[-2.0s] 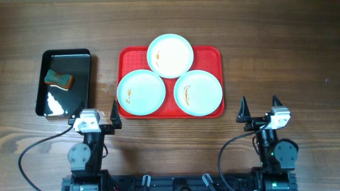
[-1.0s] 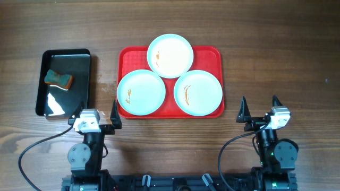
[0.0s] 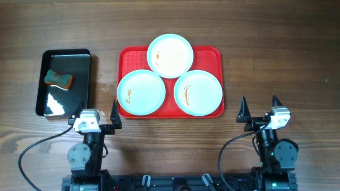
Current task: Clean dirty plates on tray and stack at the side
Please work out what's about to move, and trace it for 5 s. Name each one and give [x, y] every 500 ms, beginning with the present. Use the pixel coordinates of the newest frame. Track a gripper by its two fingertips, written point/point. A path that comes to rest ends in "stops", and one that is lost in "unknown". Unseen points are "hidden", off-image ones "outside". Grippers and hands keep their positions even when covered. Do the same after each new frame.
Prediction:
robot's left gripper: [84, 102]/[113, 102] [84, 102]/[113, 102] [84, 102]/[113, 102] [84, 102]/[113, 102] [84, 102]/[113, 102] [84, 102]/[113, 102] [123, 102]/[143, 119] [114, 98]/[135, 114] [69, 77]/[96, 64] [42, 77]/[61, 54] [53, 84]/[62, 68]

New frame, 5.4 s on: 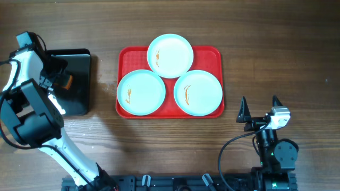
robot's left gripper: [55, 84]/[64, 68] [57, 88]/[65, 75] [62, 90]/[65, 84] [68, 92]/[74, 81] [65, 95]/[76, 75] [56, 88]/[68, 68] [57, 80]/[58, 79] [58, 96]/[70, 76] [68, 84]/[68, 83] [56, 92]/[68, 72] [61, 83]/[61, 83]

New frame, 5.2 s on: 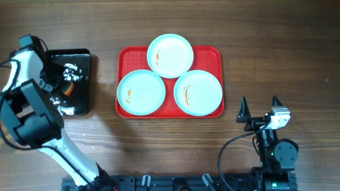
green and orange sponge: [63, 84] [50, 67] [56, 68] [44, 50] [50, 54] [37, 25] [45, 27] [70, 62] [101, 42] [152, 78] [151, 89]
robot's left gripper: [61, 85]/[61, 85] [34, 55]/[34, 55] [59, 71]/[59, 71] [38, 42]/[38, 42] [42, 38]/[42, 38] [62, 66]/[62, 66] [35, 20]/[35, 20] [61, 42]/[61, 42] [109, 44]/[109, 44] [156, 81]/[156, 81] [145, 89]/[157, 86]

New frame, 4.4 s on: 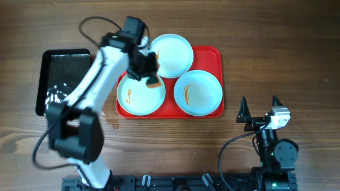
green and orange sponge: [152, 76] [151, 87] [151, 93] stops
robot's left gripper: [155, 74]/[155, 74] [146, 89]/[157, 87] [134, 84]/[145, 81] [103, 86]/[128, 73] [102, 86]/[127, 73] [103, 86]/[128, 73] [103, 85]/[128, 72] [100, 85]/[125, 72] [95, 84]/[121, 72] [95, 84]/[121, 72] [101, 88]/[126, 77]
robot's right gripper: [244, 98]/[273, 96] [244, 98]/[273, 96] [244, 98]/[273, 96] [236, 100]/[251, 99] [253, 96]/[259, 89] [216, 53]/[235, 60] [168, 80]/[186, 78] [157, 85]/[171, 83] [160, 89]/[169, 88] [163, 91]/[167, 91] [163, 90]/[166, 90]

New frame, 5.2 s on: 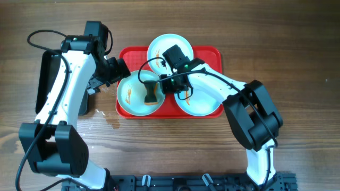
green and orange sponge: [151, 93] [152, 93] [152, 93] [152, 93] [152, 93] [152, 93] [152, 93] [152, 93] [149, 94] [134, 94] [127, 89]
robot's left gripper: [101, 89]/[126, 77] [118, 90]/[141, 81] [133, 92]/[150, 85] [141, 94]/[159, 90] [141, 92]/[158, 89] [144, 92]/[157, 89] [147, 92]/[156, 91] [147, 92]/[155, 91] [151, 92]/[151, 92] [126, 95]/[126, 95] [124, 85]/[124, 85]

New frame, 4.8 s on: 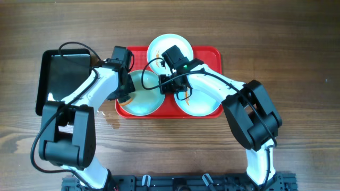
green and orange sponge: [124, 94] [132, 81] [134, 90] [126, 94] [131, 93] [134, 96] [127, 93] [145, 88] [149, 88] [139, 92] [129, 100]
robot's left gripper: [121, 93]/[121, 93] [133, 78]/[133, 78] [137, 89]/[137, 89] [120, 95]/[121, 95] [135, 88]/[135, 88] [133, 98]/[133, 98] [121, 88]/[121, 88] [147, 85]/[147, 85] [151, 86]/[151, 86] [137, 89]/[137, 89] [123, 102]/[123, 102]

